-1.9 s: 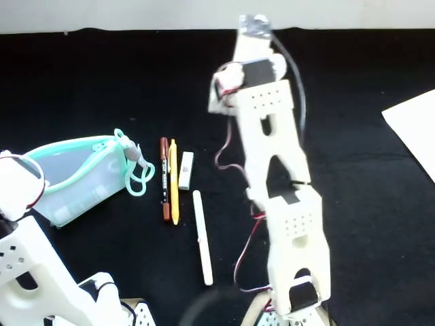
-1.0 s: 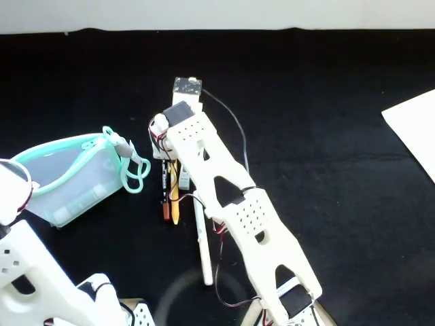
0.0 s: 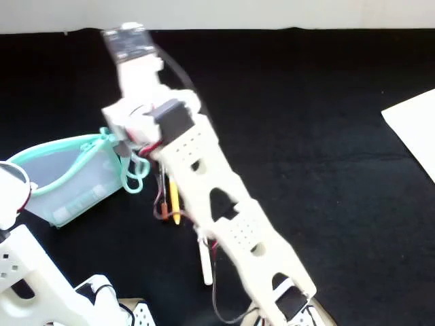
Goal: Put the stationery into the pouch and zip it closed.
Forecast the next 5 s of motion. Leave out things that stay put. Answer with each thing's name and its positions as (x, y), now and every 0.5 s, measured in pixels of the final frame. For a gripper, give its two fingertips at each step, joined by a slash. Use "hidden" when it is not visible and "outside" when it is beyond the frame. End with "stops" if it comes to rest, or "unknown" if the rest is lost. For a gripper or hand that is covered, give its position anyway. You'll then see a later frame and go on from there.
brown and black marker: (162, 179) hidden hidden hidden hidden hidden (162, 179) (162, 179) (164, 178) (171, 174) (161, 143)
yellow pen: (173, 182) hidden hidden hidden (173, 182) hidden (173, 182) (173, 182) (173, 182) (181, 182) (179, 176)
right gripper: (135, 138)/(149, 132) (90, 136)/(108, 126) (45, 135)/(66, 119) (29, 135)/(53, 118) (31, 137)/(58, 121) (76, 128)/(103, 116) (189, 129)/(210, 126) (166, 151)/(185, 150) (155, 167)/(172, 166) (165, 168)/(176, 167) (154, 136)/(165, 134)

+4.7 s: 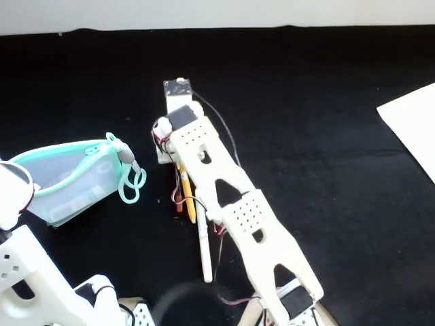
brown and black marker: (175, 172) (152, 124) (129, 77) (90, 75) (39, 103) (35, 114) hidden (80, 190) stops
yellow pen: (185, 181) (176, 172) (166, 163) hidden hidden hidden hidden (162, 160) stops
white pen: (203, 235) (205, 235) (208, 234) (209, 234) (209, 234) (209, 234) (209, 234) (209, 234) (209, 234) (209, 234) (205, 226)
right gripper: (170, 166)/(179, 165) (143, 116)/(156, 113) (117, 66)/(132, 60) (73, 63)/(91, 55) (19, 90)/(37, 80) (15, 105)/(32, 94) (10, 126)/(45, 111) (167, 85)/(200, 80) (216, 121)/(243, 119) (198, 195)/(218, 191) (194, 203)/(211, 198)

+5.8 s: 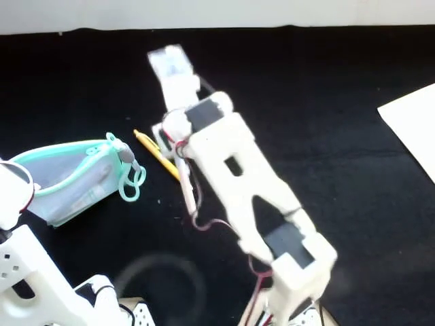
yellow pen: (162, 160) (162, 160) hidden hidden hidden (162, 160) hidden hidden hidden hidden (59, 74)
white pen: (180, 162) (124, 71) (61, 111) (63, 138) (75, 161) (76, 183) (76, 187) stops
right gripper: (173, 153)/(184, 149) (97, 50)/(121, 35) (28, 92)/(52, 74) (37, 124)/(58, 109) (77, 120)/(101, 106) (148, 71)/(178, 60) (161, 92)/(186, 83) (160, 132)/(176, 124) (148, 154)/(158, 147) (90, 108)/(107, 96) (40, 74)/(62, 58)

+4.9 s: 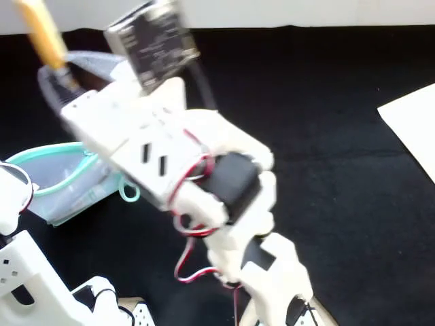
translucent pouch with mint zipper: (65, 179) (63, 178) (62, 177) (61, 176) (61, 176) (63, 175) (71, 178) (75, 180) (83, 181) (87, 181) (91, 181)
brown and black marker: (80, 190) (80, 189) (79, 188) (79, 188) (79, 188) (80, 187) hidden hidden hidden hidden (95, 194)
yellow pen: (63, 71) (45, 83) (28, 95) (49, 117) (84, 126) (133, 187) (133, 188) (133, 202) (130, 207) (122, 196) (114, 186)
white pen: (76, 187) (76, 186) (75, 186) (75, 185) (75, 185) (76, 185) hidden hidden hidden hidden (94, 185)
left gripper: (30, 193)/(36, 187) (27, 189)/(33, 183) (24, 184)/(30, 179) (23, 183)/(30, 178) (23, 183)/(29, 177) (29, 181)/(35, 176) (41, 189)/(48, 183) (48, 193)/(53, 187) (60, 196)/(65, 190) (65, 197)/(70, 192) (70, 199)/(75, 193)
right gripper: (43, 72)/(67, 56) (26, 83)/(45, 68) (8, 94)/(24, 81) (35, 121)/(50, 108) (75, 132)/(90, 120) (135, 195)/(140, 185) (135, 196)/(141, 185) (133, 209)/(139, 198) (127, 212)/(133, 202) (114, 198)/(122, 185) (100, 184)/(111, 168)

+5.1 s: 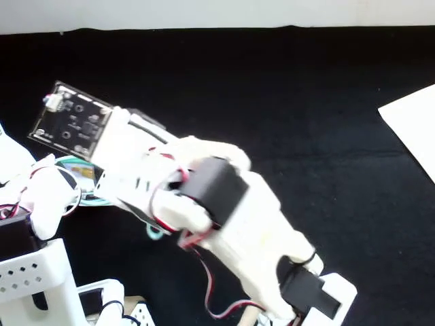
translucent pouch with mint zipper: (92, 181) (92, 181) (87, 179) (83, 178) (83, 178) (83, 178) (83, 178) (83, 178) (83, 178) (81, 167) (79, 155)
brown and black marker: (95, 194) (95, 194) (90, 190) (87, 189) (87, 189) (87, 189) (87, 189) (87, 189) (87, 189) hidden hidden
yellow pen: (112, 183) (194, 216) (253, 232) (256, 239) (256, 240) (250, 204) (242, 158) (219, 109) (133, 51) (99, 56) (66, 60)
white pen: (94, 185) (94, 185) (89, 182) (86, 181) (86, 181) (86, 181) (86, 181) (86, 181) (86, 181) hidden hidden
left gripper: (71, 199)/(76, 194) (72, 199)/(76, 193) (63, 196)/(67, 190) (56, 194)/(61, 189) (56, 194)/(61, 189) (57, 194)/(61, 189) (57, 194)/(62, 189) (57, 194)/(62, 189) (57, 194)/(62, 189) (52, 171)/(58, 165) (47, 148)/(53, 142)
right gripper: (97, 181)/(109, 165) (150, 170)/(166, 143) (222, 204)/(232, 183) (236, 236)/(238, 218) (241, 246)/(240, 230) (237, 207)/(239, 194) (232, 156)/(238, 147) (209, 101)/(221, 95) (121, 33)/(141, 26) (84, 36)/(103, 29) (47, 39)/(65, 31)

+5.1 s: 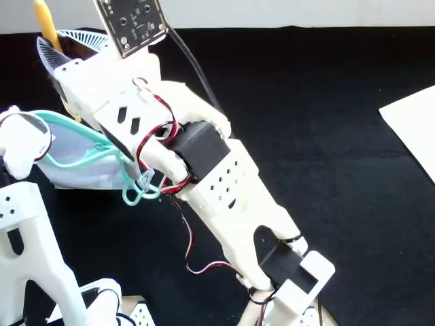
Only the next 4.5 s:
translucent pouch with mint zipper: (79, 153) (71, 150) (65, 147) stops
yellow pen: (59, 61) (47, 84) (41, 103) (51, 105) hidden hidden hidden (82, 164) stops
left gripper: (46, 143)/(52, 137) (33, 138)/(39, 132) (23, 134)/(29, 128) stops
right gripper: (40, 39)/(58, 32) (27, 68)/(44, 59) (21, 93)/(39, 81) (38, 97)/(66, 83) (48, 100)/(78, 86) (83, 128)/(108, 114) (118, 156)/(138, 143) (136, 175)/(150, 161) (129, 182)/(135, 163) (124, 179)/(130, 168)

